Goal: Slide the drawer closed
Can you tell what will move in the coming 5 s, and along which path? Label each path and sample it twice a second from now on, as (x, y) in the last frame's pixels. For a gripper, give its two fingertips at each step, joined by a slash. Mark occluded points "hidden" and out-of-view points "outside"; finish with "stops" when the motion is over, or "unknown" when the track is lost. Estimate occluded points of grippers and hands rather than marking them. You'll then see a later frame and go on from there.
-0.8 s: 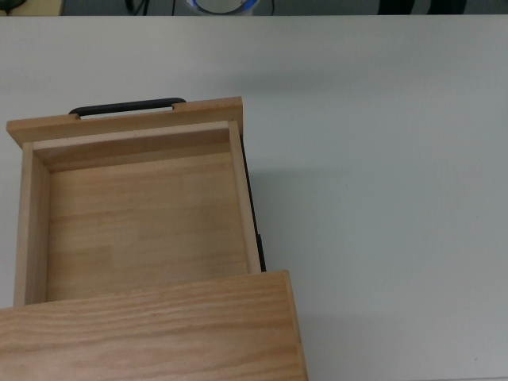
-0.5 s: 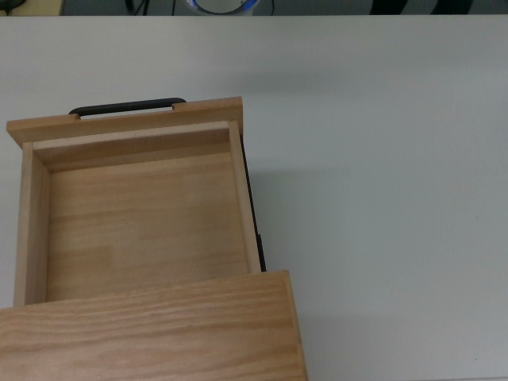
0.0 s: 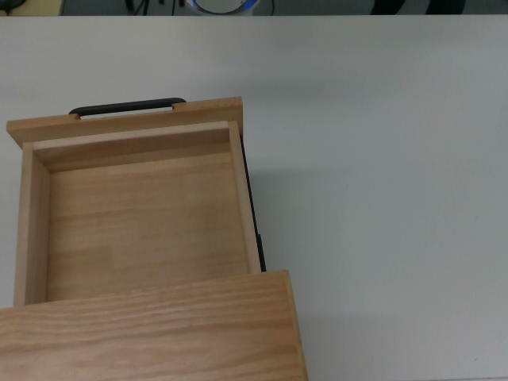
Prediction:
wooden drawer with black handle: (137, 209) (137, 209) (138, 218) (141, 264) (146, 338) (149, 373) stops
gripper: (164, 4)/(181, 6) (163, 70)/(163, 70) (162, 101)/(162, 101) (162, 154)/(163, 154) (166, 241)/(167, 241) (174, 288)/(175, 288) (181, 286)/(182, 286) (173, 183)/(174, 183) (175, 73)/(176, 73) outside outside

